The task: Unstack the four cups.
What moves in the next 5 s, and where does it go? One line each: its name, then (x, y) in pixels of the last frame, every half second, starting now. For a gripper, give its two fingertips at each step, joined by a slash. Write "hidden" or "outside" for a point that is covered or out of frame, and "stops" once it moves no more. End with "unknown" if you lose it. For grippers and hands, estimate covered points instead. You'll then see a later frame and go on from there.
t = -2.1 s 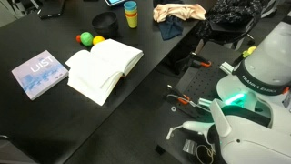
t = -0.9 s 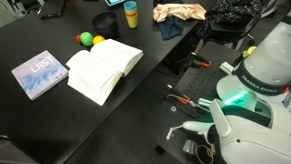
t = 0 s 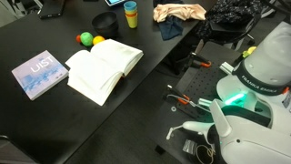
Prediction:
blue cup: (131, 10) (131, 10) (131, 11) (131, 11) (131, 10) (132, 3) hidden hidden hidden (149, 18) (150, 22)
yellow cup: (131, 14) (131, 14) (131, 14) (131, 14) (132, 13) (133, 5) (135, 1) (141, 2) (146, 10) (150, 21) (151, 24)
gripper: outside outside/(129, 3) (138, 3)/(130, 5) (136, 7)/(135, 8) (137, 8)/(136, 8) outside outside outside (151, 2)/(150, 2) (154, 13)/(154, 13) (155, 17)/(154, 18)

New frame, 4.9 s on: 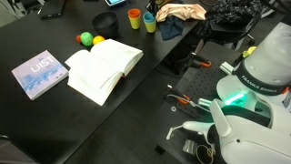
blue cup: (150, 21) (150, 22) (151, 22) (151, 21) (151, 20) (151, 19) (150, 15) (150, 9) (144, 1) (133, 9) (135, 20)
gripper: (155, 17)/(154, 17) (158, 16)/(153, 19) (162, 13)/(151, 19) (158, 16)/(152, 20) (155, 17)/(154, 18) (156, 13)/(155, 14) (156, 10)/(155, 10) (155, 4)/(155, 5) outside (138, 3)/(138, 3) (141, 15)/(140, 15)

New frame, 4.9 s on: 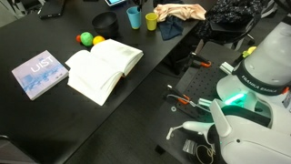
blue cup: (134, 17) (139, 28) (146, 30) (150, 31) stops
gripper: (140, 11)/(140, 12) (144, 23)/(143, 23) (151, 25)/(150, 25) (155, 25)/(154, 26) (161, 21)/(154, 25) (161, 11)/(150, 17) (153, 8)/(141, 13) (148, 9)/(136, 13) (145, 10)/(135, 13) (140, 13)/(138, 13) (138, 12)/(138, 12)

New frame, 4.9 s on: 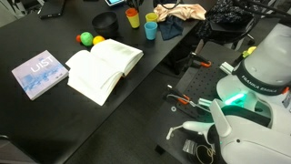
orange cup: (133, 17) (136, 16) (139, 15) (139, 13) (137, 11) (138, 14) (137, 13) (134, 9) (136, 14) (137, 18) (138, 21)
yellow cup: (134, 20) (137, 19) (140, 18) (140, 16) (137, 15) (138, 17) (138, 16) (135, 13) (136, 17) (138, 21) (139, 23)
gripper: (138, 12)/(137, 12) (140, 9)/(139, 10) (145, 12)/(145, 12) (145, 9)/(144, 10) (141, 8)/(141, 8) (148, 10)/(148, 11) (144, 12)/(143, 12) (139, 1)/(138, 2) (140, 9)/(140, 9) (144, 16)/(143, 16) (145, 16)/(142, 18)

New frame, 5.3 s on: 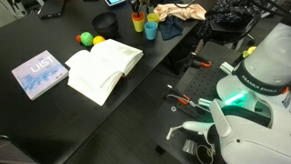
orange cup: (138, 21) (138, 21) (138, 21) (136, 21) (136, 18) (132, 7) (131, 8) (127, 5) (124, 13) (130, 22) (132, 28)
gripper: (147, 14)/(139, 17) (148, 11)/(136, 16) (145, 13)/(138, 16) (142, 15)/(141, 16) (141, 13)/(140, 13) (139, 1)/(138, 1) (138, 2)/(137, 2) outside (130, 7)/(129, 7) (136, 17)/(135, 17) (139, 22)/(138, 23)

